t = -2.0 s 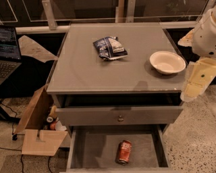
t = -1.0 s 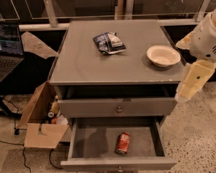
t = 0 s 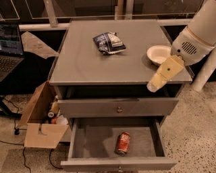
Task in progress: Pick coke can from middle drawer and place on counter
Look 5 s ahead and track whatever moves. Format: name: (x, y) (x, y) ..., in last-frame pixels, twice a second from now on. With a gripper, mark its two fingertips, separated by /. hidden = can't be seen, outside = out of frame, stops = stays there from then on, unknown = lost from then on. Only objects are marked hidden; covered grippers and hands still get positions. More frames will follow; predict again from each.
robot gripper: (151, 89)/(176, 61) (141, 91)/(173, 73) (132, 93)/(170, 84) (125, 94)/(169, 93) (124, 90)/(170, 97) (122, 97)/(167, 102) (118, 108)/(161, 110) (116, 117)/(157, 117) (117, 124)/(157, 125) (117, 125)/(157, 126) (117, 128)/(157, 130)

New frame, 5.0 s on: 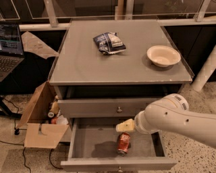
robot gripper: (117, 128)/(157, 130) (116, 131)/(154, 133) (114, 131)/(151, 133) (111, 134)/(145, 135) (111, 136)/(144, 137) (112, 137)/(145, 138) (111, 139)/(144, 140) (110, 141)/(141, 141) (108, 143)/(139, 143) (110, 144)/(137, 145) (114, 145)/(133, 145)

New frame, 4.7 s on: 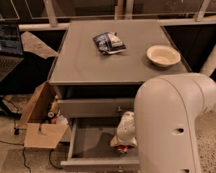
red coke can: (124, 144) (124, 144) (125, 143) (126, 142) (127, 141) (130, 139) (129, 145) (126, 151) (123, 151) (121, 149) (124, 142)
robot gripper: (112, 145)/(136, 145) (116, 145)/(132, 145) (118, 144)/(131, 145) (119, 143)/(132, 144) (121, 142)/(134, 142) (124, 141)/(135, 139) (123, 148)/(134, 144) (119, 155)/(131, 149) (116, 156)/(129, 149) (115, 154)/(127, 145) (118, 148)/(129, 137)

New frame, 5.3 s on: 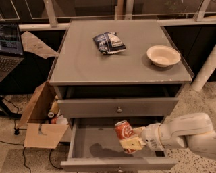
red coke can: (126, 137) (126, 140) (125, 142) (123, 132) (121, 122) (119, 113) (118, 104) (118, 94) (119, 85) (123, 75) (122, 64)
robot gripper: (122, 144)/(132, 132) (122, 147)/(131, 133) (122, 151)/(130, 134) (119, 144)/(126, 123) (117, 137)/(123, 112) (115, 129)/(121, 101) (114, 119)/(121, 93) (113, 109)/(121, 84) (115, 99)/(123, 75) (118, 88)/(126, 66) (118, 77)/(126, 55)

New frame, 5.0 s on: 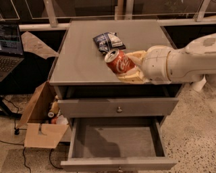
red coke can: (122, 64) (121, 65) (124, 66) (128, 59) (133, 52) (132, 53) (131, 54) (131, 54) (130, 55) (126, 57) (116, 59)
robot gripper: (118, 77)/(126, 55) (117, 79)/(125, 56) (120, 79)/(129, 58) (123, 71)/(133, 52) (127, 63)/(138, 46) (126, 63)/(137, 48) (125, 62)/(136, 49) (125, 62)/(137, 49) (123, 63)/(136, 50) (121, 65)/(140, 48) (118, 72)/(148, 43)

